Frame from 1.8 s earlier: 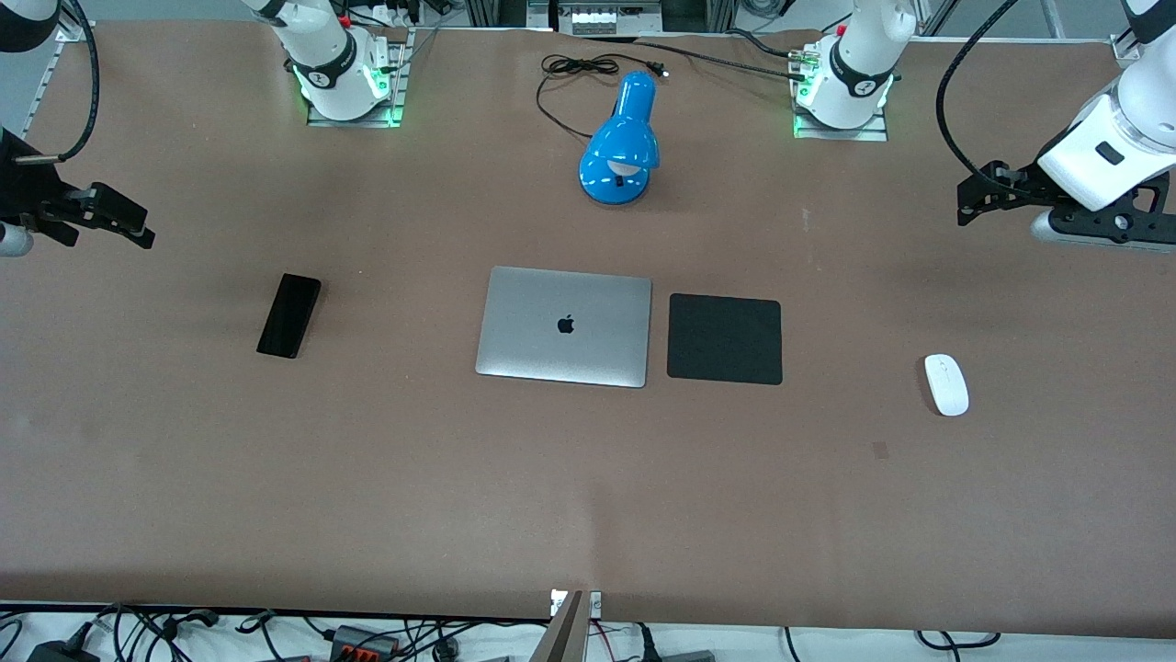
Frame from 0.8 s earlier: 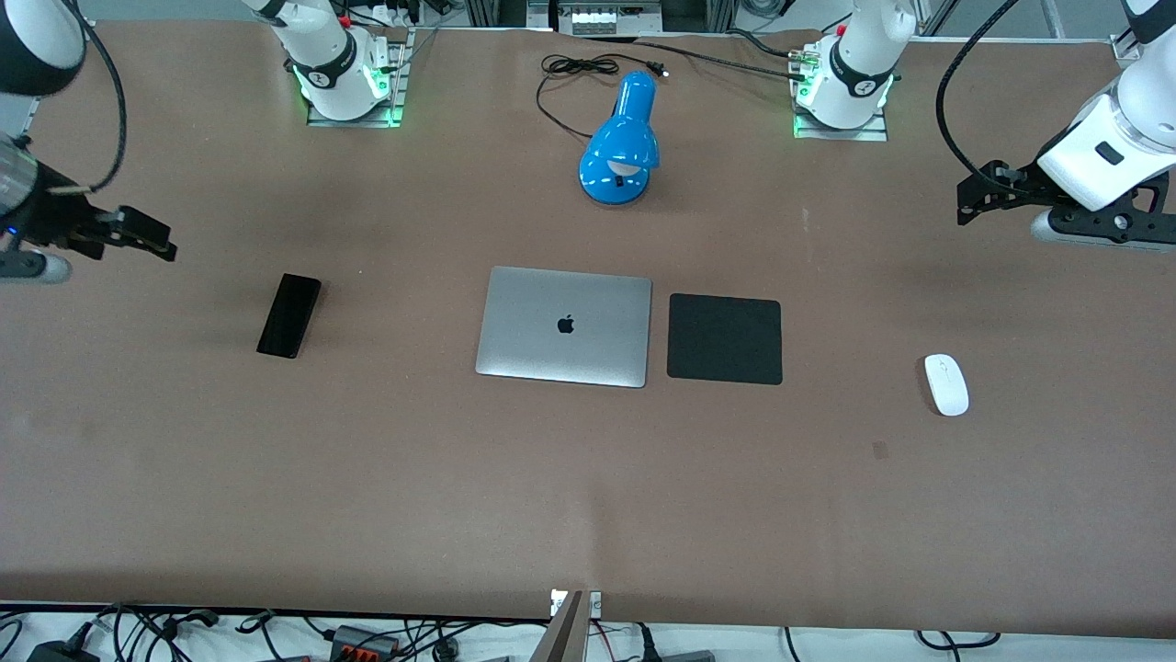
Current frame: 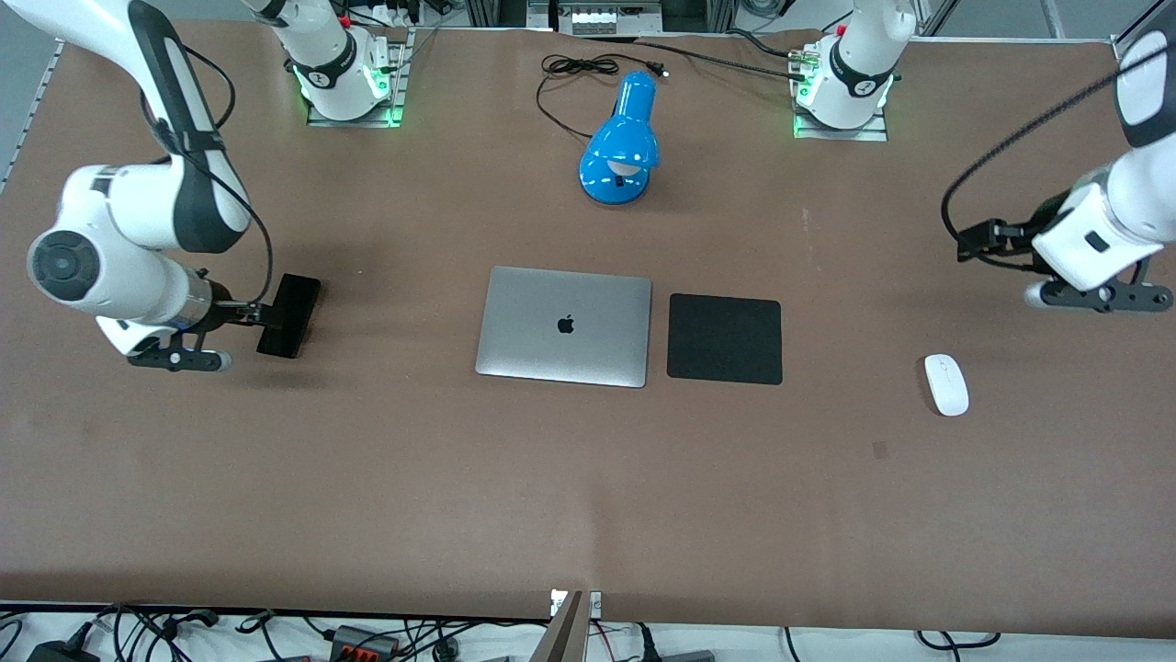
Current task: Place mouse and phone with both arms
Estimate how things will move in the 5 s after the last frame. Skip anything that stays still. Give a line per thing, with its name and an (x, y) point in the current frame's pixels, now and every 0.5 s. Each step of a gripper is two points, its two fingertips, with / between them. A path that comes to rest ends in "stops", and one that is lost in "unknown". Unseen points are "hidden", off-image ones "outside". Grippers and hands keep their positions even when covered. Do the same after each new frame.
black smartphone: (288, 314) (288, 314) (288, 314) (288, 314) (287, 316) (288, 320) (296, 323) (317, 326) (396, 328) (431, 324) (449, 322)
white computer mouse: (946, 384) (946, 384) (946, 384) (946, 384) (946, 384) (948, 387) (952, 389) (960, 390) (968, 390) (913, 377) (830, 354)
robot's left gripper: (961, 256)/(1030, 259) (983, 321)/(1049, 320) (962, 382)/(1016, 377) (934, 386)/(982, 382) (928, 388)/(974, 385) (931, 390)/(961, 388) (931, 395)/(962, 393) (941, 394)/(973, 392) (947, 393)/(981, 392) (914, 382)/(950, 386) (804, 357)/(839, 360)
robot's right gripper: (221, 317)/(274, 322) (262, 310)/(307, 320) (267, 301)/(309, 313) (267, 302)/(308, 315) (271, 304)/(309, 316) (271, 305)/(307, 316) (273, 311)/(311, 318) (298, 318)/(338, 322) (377, 320)/(417, 322) (421, 313)/(458, 318) (433, 311)/(470, 316)

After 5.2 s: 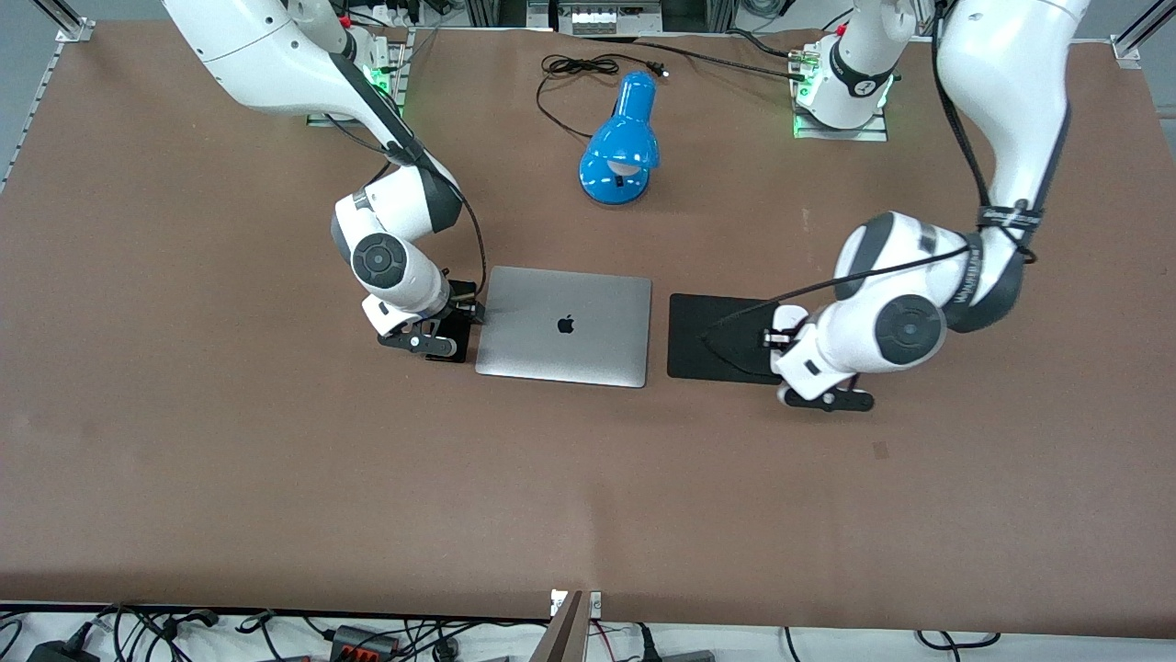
white computer mouse: (788, 342) (752, 338) (734, 337) stops
robot's left gripper: (770, 343)/(805, 345) (732, 336)/(764, 338) (719, 337)/(749, 339) (716, 336)/(746, 339) (713, 339)/(742, 343) (708, 341)/(754, 346) (744, 335)/(798, 339) (847, 316)/(914, 323) (922, 269)/(996, 277) (943, 243)/(1019, 250) (952, 228)/(1026, 234)
robot's right gripper: (432, 311)/(470, 317) (412, 319)/(461, 328) (308, 330)/(371, 334) (162, 336)/(232, 342) (101, 333)/(172, 340) (38, 322)/(117, 324) (63, 292)/(138, 294) (80, 248)/(152, 251) (65, 236)/(140, 239) stops

